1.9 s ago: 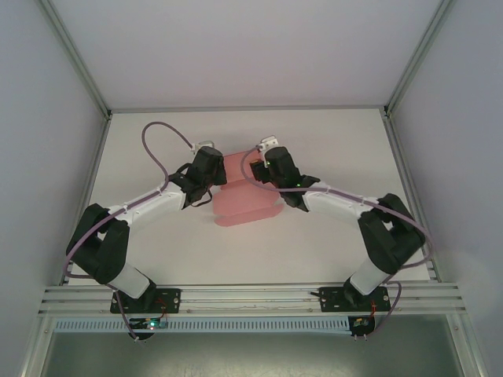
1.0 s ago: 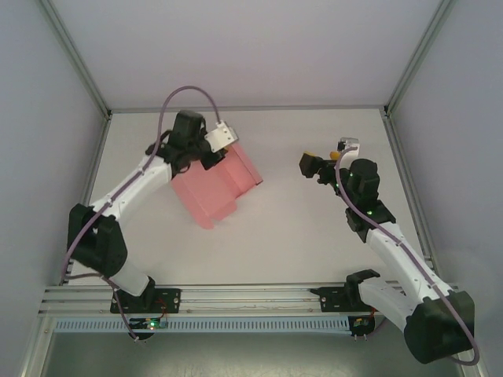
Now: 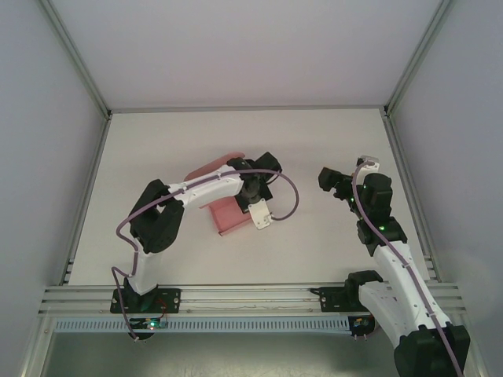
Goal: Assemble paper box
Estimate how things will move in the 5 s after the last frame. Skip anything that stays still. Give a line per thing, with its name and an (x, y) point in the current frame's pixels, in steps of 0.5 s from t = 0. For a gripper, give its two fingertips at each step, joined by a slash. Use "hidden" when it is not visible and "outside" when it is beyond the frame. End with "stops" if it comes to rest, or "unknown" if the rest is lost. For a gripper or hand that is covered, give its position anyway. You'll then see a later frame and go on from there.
pink paper box: (226, 196) (231, 199) (234, 200) (234, 200) (234, 200) (234, 200) (233, 200) (237, 198) (244, 175) (245, 181) (247, 187)
robot's left gripper: (260, 204)/(259, 204) (267, 216)/(258, 218) (292, 180)/(271, 201) (196, 117)/(225, 126) (189, 168)/(215, 172) (203, 182)/(223, 188) (199, 182)/(219, 189) (207, 186)/(207, 186) (218, 165)/(218, 165) (225, 164)/(225, 164) (227, 179)/(228, 179)
robot's right gripper: (326, 167)/(351, 173) (328, 170)/(352, 177) (321, 172)/(344, 177) (297, 162)/(318, 155) (255, 172)/(266, 154) (253, 179)/(257, 171) (254, 176)/(255, 174) (256, 174)/(256, 174) (262, 154)/(262, 154) (264, 159)/(264, 159) (267, 178)/(267, 178)

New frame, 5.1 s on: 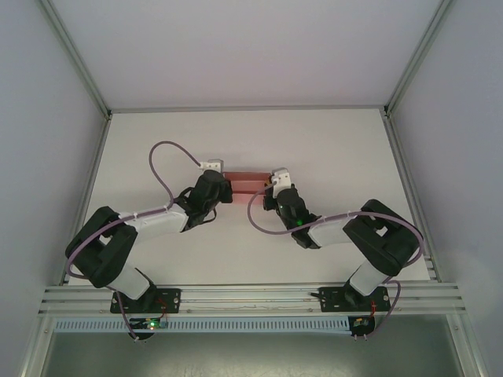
pink paper box: (248, 188) (245, 202) (239, 210) (237, 212) (240, 211) (240, 208) (243, 206) (245, 204) stops
robot's left gripper: (228, 180)/(229, 180) (217, 196)/(242, 199) (201, 199)/(222, 184) (211, 215)/(225, 200) (218, 211)/(226, 202) (216, 202)/(223, 197) (220, 197)/(227, 193) (223, 195)/(230, 192) (227, 191)/(230, 190) stops
robot's right gripper: (268, 181)/(268, 181) (266, 191)/(266, 191) (260, 199)/(261, 199) (259, 202)/(260, 201) (258, 213)/(265, 207) (263, 222)/(285, 204) (260, 187)/(281, 180) (255, 202)/(271, 198) (264, 194)/(268, 194) (266, 184)/(278, 184) (263, 196)/(280, 201)

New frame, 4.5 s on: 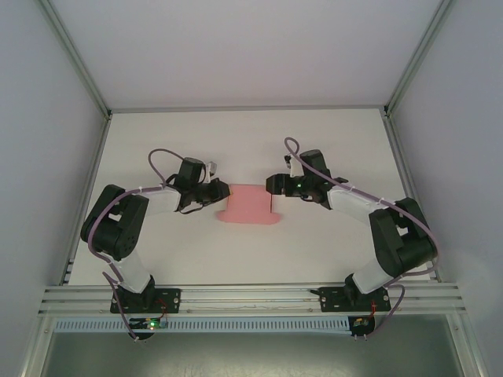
pink paper box: (249, 203) (247, 203) (246, 203) (253, 188) (264, 174) (273, 164) (274, 165) (273, 168) (268, 178) (257, 193) (255, 197)
robot's left gripper: (229, 191)/(231, 190) (227, 191)/(228, 191) (226, 191)/(227, 191) (217, 185)/(229, 180) (242, 147)/(259, 174) (254, 160)/(264, 188) (256, 157)/(263, 176) (259, 160)/(263, 171) (252, 163)/(255, 174) (247, 190)/(247, 200) (247, 191)/(248, 201)
robot's right gripper: (266, 184)/(278, 184) (263, 196)/(281, 201) (254, 193)/(266, 200) (257, 186)/(263, 190) (276, 160)/(282, 167) (278, 157)/(283, 167) (279, 157)/(282, 168) (279, 149)/(285, 175) (323, 134)/(344, 149) (297, 164)/(317, 157) (276, 188)/(286, 180)

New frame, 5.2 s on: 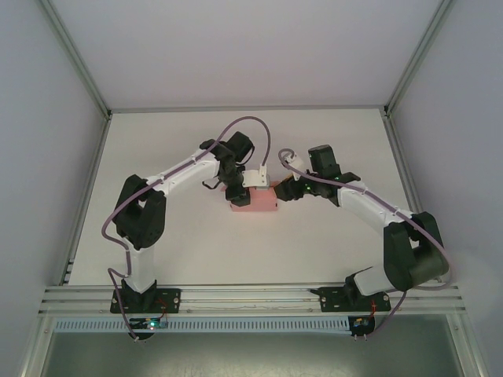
robot's left gripper: (248, 190)/(248, 200) (249, 189)/(249, 200) (249, 189)/(251, 199) (248, 188)/(250, 198) (248, 187)/(250, 198) (250, 184)/(255, 199) (238, 159)/(256, 180) (224, 178)/(233, 183) (230, 181)/(230, 181) stops
robot's right gripper: (274, 187)/(283, 181) (278, 183)/(282, 180) (277, 181)/(277, 181) (272, 180)/(272, 180) (275, 180)/(275, 180) (277, 181)/(277, 181) stops

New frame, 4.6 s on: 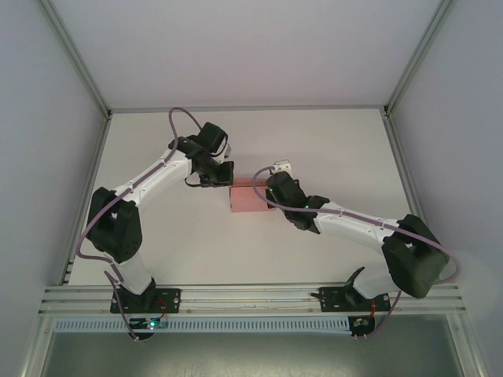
pink paper box: (252, 195) (253, 197) (254, 200) (255, 203) (253, 207) (252, 208) (254, 206) (258, 204) (259, 206) stops
robot's left gripper: (231, 182)/(232, 182) (234, 182)/(234, 182) (235, 192)/(235, 192) (234, 194)/(243, 196) (216, 200)/(241, 200) (222, 197)/(237, 184) (231, 202)/(240, 193) (237, 195)/(243, 191) (239, 193)/(245, 190) stops
robot's right gripper: (275, 184)/(275, 184) (277, 184)/(277, 184) (278, 189)/(278, 189) (280, 192)/(280, 192) (276, 193)/(276, 193) (275, 193)/(276, 192) (275, 193)/(275, 193) (279, 194)/(284, 193) (275, 199)/(295, 194) (271, 191)/(292, 190) (275, 200)/(284, 198)

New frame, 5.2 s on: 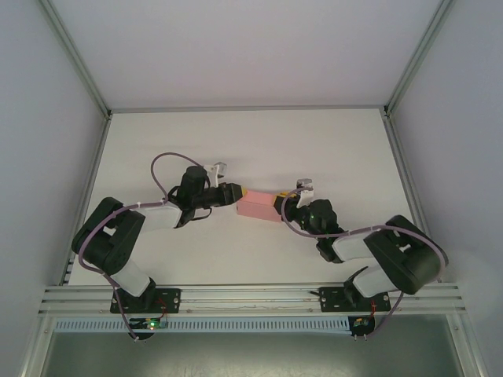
pink paper box: (260, 206) (261, 207) (262, 208) (262, 207) (262, 207) (262, 207) (262, 207) (263, 201) (263, 187) (266, 175) (263, 178)
robot's left gripper: (241, 191)/(245, 190) (242, 190)/(246, 190) (232, 188)/(251, 188) (197, 166)/(225, 164) (189, 178)/(218, 177) (187, 179)/(216, 178) (186, 183)/(215, 182) (184, 183)/(213, 182) (178, 186)/(207, 185) stops
robot's right gripper: (275, 196)/(279, 195) (277, 194)/(280, 193) (269, 187)/(287, 182) (265, 177)/(287, 161) (265, 213)/(272, 184) (262, 211)/(264, 184) (262, 218)/(264, 194) (262, 207)/(263, 197) (263, 189)/(264, 177) (266, 176)/(266, 166) (260, 182)/(261, 170)

